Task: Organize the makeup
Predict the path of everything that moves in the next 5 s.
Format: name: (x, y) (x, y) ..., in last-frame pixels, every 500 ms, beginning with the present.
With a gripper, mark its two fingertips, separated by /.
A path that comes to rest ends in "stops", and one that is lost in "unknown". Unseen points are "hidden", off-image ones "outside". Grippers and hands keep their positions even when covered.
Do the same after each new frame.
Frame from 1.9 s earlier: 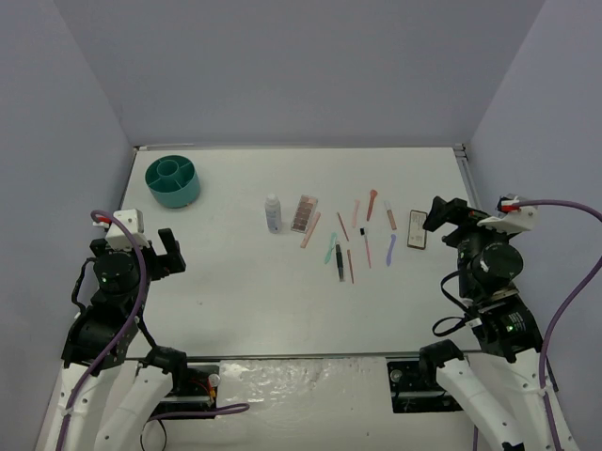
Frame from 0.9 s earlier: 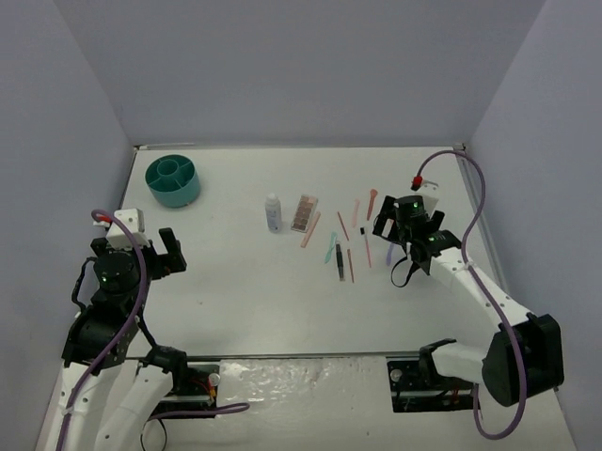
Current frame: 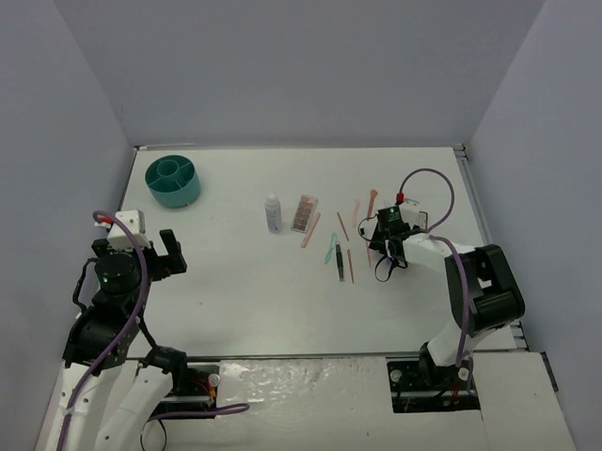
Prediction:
purple eyebrow razor: hidden (390, 250) (380, 246) (317, 228) (296, 225) hidden (281, 224) (250, 211) (223, 200) hidden hidden
robot's left gripper: (134, 249)/(177, 242) (134, 249)/(177, 242) (150, 244)/(191, 241) (223, 222)/(253, 222) (258, 211)/(274, 209) (278, 221)/(292, 219) (285, 218)/(287, 218) (271, 219)/(273, 219) (157, 164)/(160, 163) (139, 161)/(141, 161) (141, 149)/(143, 148)
robot's right gripper: (379, 245)/(397, 251) (386, 243)/(394, 246) (377, 236)/(381, 236) (309, 221)/(313, 218) (286, 229)/(289, 225) (284, 229)/(287, 226) (282, 229)/(285, 225) (275, 237)/(297, 212) (314, 226)/(349, 207) (319, 231)/(354, 215) (316, 235)/(350, 217)

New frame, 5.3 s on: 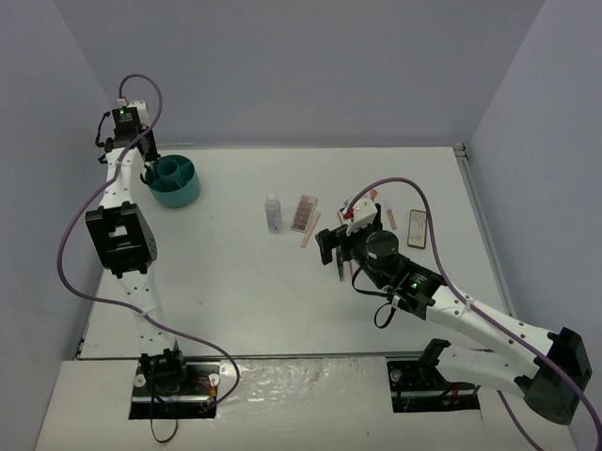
pink eyebrow razor: hidden hidden hidden hidden hidden hidden (352, 203) (300, 207) (272, 213) (269, 215) (259, 217)
robot's left gripper: (149, 158)/(151, 158) (145, 164)/(158, 162) (106, 133)/(144, 119) (161, 216)/(198, 208) (176, 235)/(212, 233) (177, 236)/(213, 233) (180, 236)/(216, 233) (213, 211)/(242, 206) (248, 207)/(270, 205) (264, 208)/(271, 208) (268, 211)/(270, 210)
robot's right gripper: (316, 236)/(350, 218) (316, 237)/(350, 220) (339, 231)/(374, 225) (340, 224)/(367, 224) (347, 213)/(364, 215) (350, 208)/(360, 210) (352, 209)/(355, 209) (297, 197)/(300, 195) (268, 220)/(271, 217) (268, 221)/(271, 217) (261, 230)/(282, 208)

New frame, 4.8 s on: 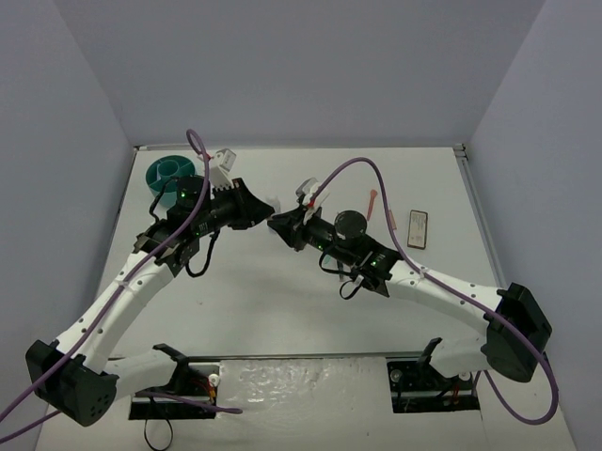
pink eyebrow razor: (269, 215) (247, 219) (148, 171) (142, 163) (149, 166) (155, 171) stops
mint green eyebrow razor: (330, 248) (330, 248) (330, 248) (330, 248) (330, 248) (330, 248) hidden hidden hidden (322, 245) (308, 240)
pink brow brush with black bristles: hidden hidden hidden hidden hidden hidden (366, 247) (382, 239) (388, 236) stops
robot's left gripper: (270, 209)/(272, 208) (247, 204)/(250, 204) (140, 162)/(143, 161) (134, 145)/(136, 144) (141, 157)/(148, 155) (132, 163)/(153, 156) (131, 167)/(164, 153) (163, 226)/(194, 216) (167, 227)/(197, 216) (170, 227)/(200, 217) (211, 229)/(239, 224)
robot's right gripper: (268, 221)/(271, 218) (270, 230)/(297, 206) (302, 231)/(334, 212) (304, 232)/(335, 215) (304, 234)/(335, 217) (309, 235)/(341, 222) (313, 253)/(340, 249) (312, 254)/(333, 254) (318, 244)/(338, 246) (327, 240)/(333, 240) (318, 241)/(322, 240)

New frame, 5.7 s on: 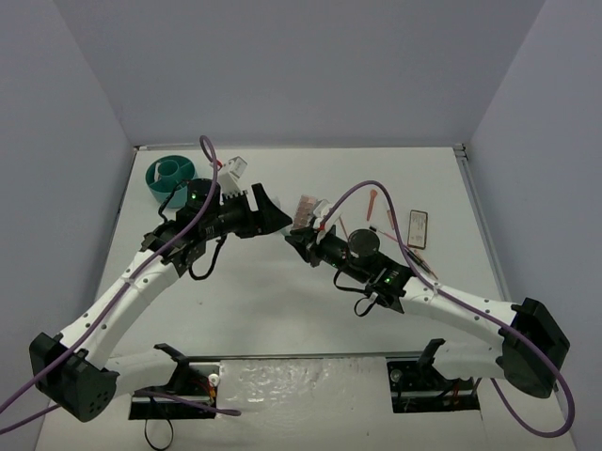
mint green eyebrow razor: (287, 232) (286, 230) (287, 228) (239, 207) (184, 180) (142, 154) (149, 153) (151, 162) (153, 172) stops
robot's left gripper: (271, 222)/(290, 219) (281, 221)/(292, 219) (289, 217)/(291, 217) (261, 208)/(263, 208) (143, 143)/(146, 142) (133, 137)/(135, 137) (142, 141)/(144, 141) (142, 150)/(149, 148) (128, 145)/(154, 138) (154, 137)/(193, 129) (182, 226)/(218, 224)
robot's right gripper: (286, 236)/(289, 232) (286, 232)/(289, 228) (286, 230)/(289, 226) (281, 238)/(309, 213) (308, 231)/(341, 214) (312, 232)/(344, 217) (311, 235)/(343, 220) (313, 235)/(344, 221) (325, 240)/(359, 230) (341, 235)/(374, 235) (349, 232)/(379, 234)

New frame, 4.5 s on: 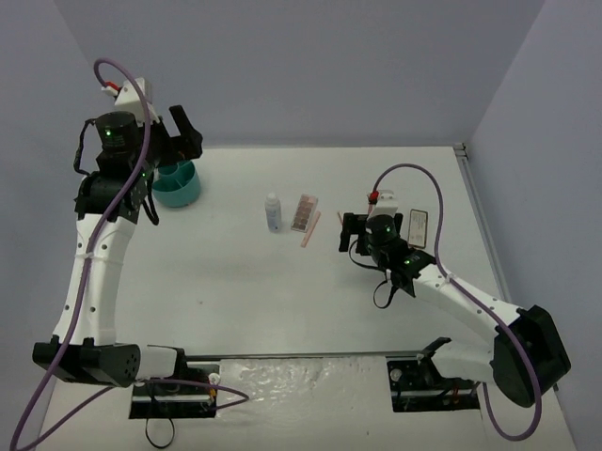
thin reddish-brown makeup pencil: (342, 226) (342, 226) hidden hidden hidden (301, 224) (290, 224) hidden hidden hidden (159, 178)
robot's left gripper: (159, 144)/(197, 137) (182, 228)/(218, 226) (183, 237)/(219, 235) (183, 237)/(219, 235) (205, 230)/(237, 226) (254, 216)/(283, 216) (279, 213)/(294, 213) (289, 211)/(291, 210) (211, 182)/(213, 181) (143, 164)/(145, 162) (146, 169)/(147, 167)
robot's right gripper: (342, 235)/(376, 235) (348, 233)/(378, 233) (340, 231)/(353, 230) (342, 227)/(347, 227) (344, 228)/(346, 228) (297, 225)/(298, 223) (289, 222)/(291, 220) (282, 229)/(299, 213) (299, 231)/(329, 215) (314, 229)/(346, 217) (315, 231)/(346, 219)

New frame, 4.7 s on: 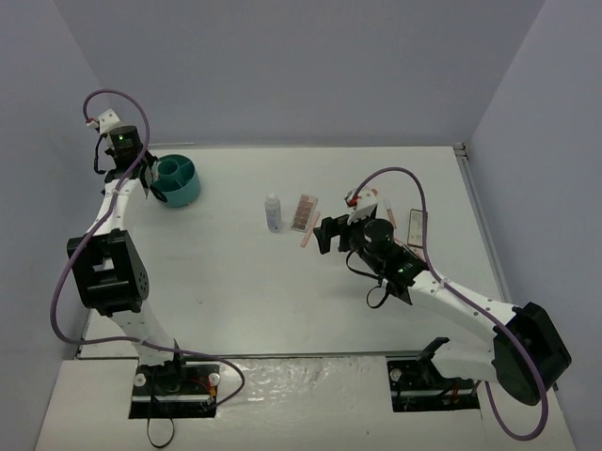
coral makeup brush: (372, 205) (372, 205) (372, 205) (372, 205) (372, 205) hidden hidden (302, 205) (267, 221) (262, 222) (253, 222)
robot's left gripper: (138, 159)/(140, 158) (147, 168)/(148, 167) (144, 177)/(155, 167) (119, 156)/(144, 138) (166, 216)/(202, 208) (180, 243)/(215, 239) (184, 243)/(218, 239) (222, 218)/(252, 213) (245, 211)/(272, 208) (260, 208)/(264, 208) (258, 208)/(261, 207)
robot's right gripper: (315, 229)/(346, 217) (315, 232)/(346, 220) (315, 231)/(346, 219) (338, 220)/(372, 219) (359, 211)/(387, 216) (361, 212)/(376, 215) (364, 210)/(367, 211) (295, 219)/(298, 218) (270, 231)/(272, 228) (267, 233)/(269, 230) (260, 243)/(278, 224)

